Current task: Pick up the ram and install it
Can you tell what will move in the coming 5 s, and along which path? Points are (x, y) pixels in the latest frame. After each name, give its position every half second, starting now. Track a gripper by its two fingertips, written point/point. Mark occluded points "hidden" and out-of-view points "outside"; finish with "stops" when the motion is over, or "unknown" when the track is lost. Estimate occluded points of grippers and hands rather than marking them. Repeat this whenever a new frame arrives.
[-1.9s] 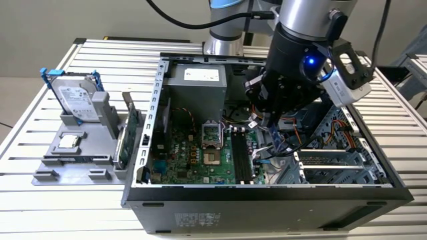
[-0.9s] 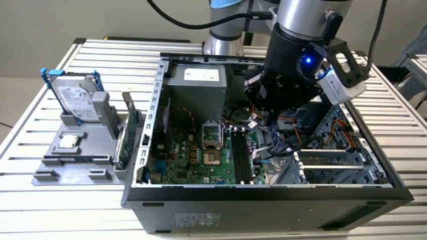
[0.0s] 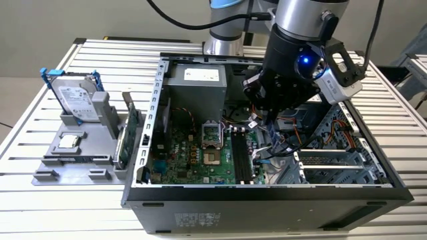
RAM stick: (272, 133) (271, 133) (270, 134) (270, 134) (269, 135) (268, 136) (268, 137) (267, 139) (266, 139) stops
gripper: (268, 121)/(268, 121) (268, 121)/(268, 121) (267, 121)/(267, 121) (267, 122)/(267, 122) (267, 123)/(267, 123) (266, 124)/(266, 124) (265, 126)/(265, 126) (265, 128)/(265, 128) (264, 129)/(264, 129) stops

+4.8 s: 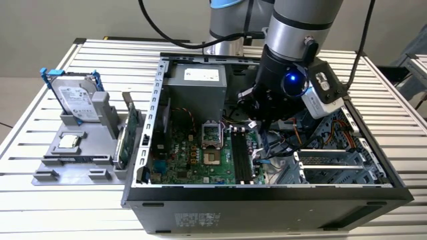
RAM stick: (264, 141) (263, 141) (261, 141) (260, 141) (258, 142) (256, 143) (254, 145) (253, 145) stops
gripper: (263, 131)/(263, 131) (261, 131)/(261, 131) (260, 131)/(260, 131) (258, 132)/(258, 132) (256, 132)/(256, 132) (255, 134)/(255, 134) (254, 136)/(254, 136) (253, 136)/(253, 136) (252, 137)/(252, 137) stops

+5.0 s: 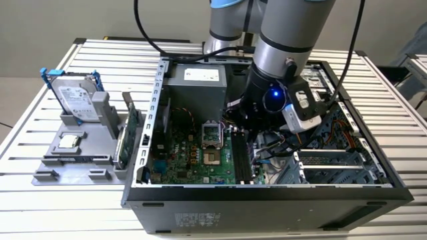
gripper: (251, 139)/(251, 139) (250, 140)/(250, 140) (250, 140)/(250, 140) (249, 141)/(249, 141) (249, 141)/(249, 141) (249, 142)/(249, 142) (250, 143)/(250, 143) (251, 144)/(251, 144) (252, 145)/(252, 145) stops

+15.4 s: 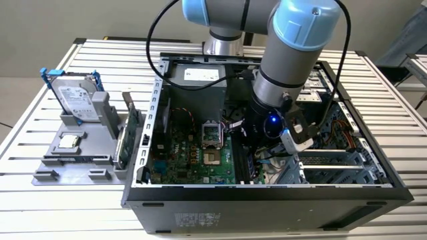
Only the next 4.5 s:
gripper: (250, 154)/(250, 154) (250, 155)/(250, 155) (250, 155)/(250, 155) (250, 155)/(250, 155) (269, 153)/(233, 151) (269, 153)/(233, 151) (269, 152)/(233, 150) (270, 150)/(233, 148) (273, 145)/(235, 143) (273, 143)/(235, 141)

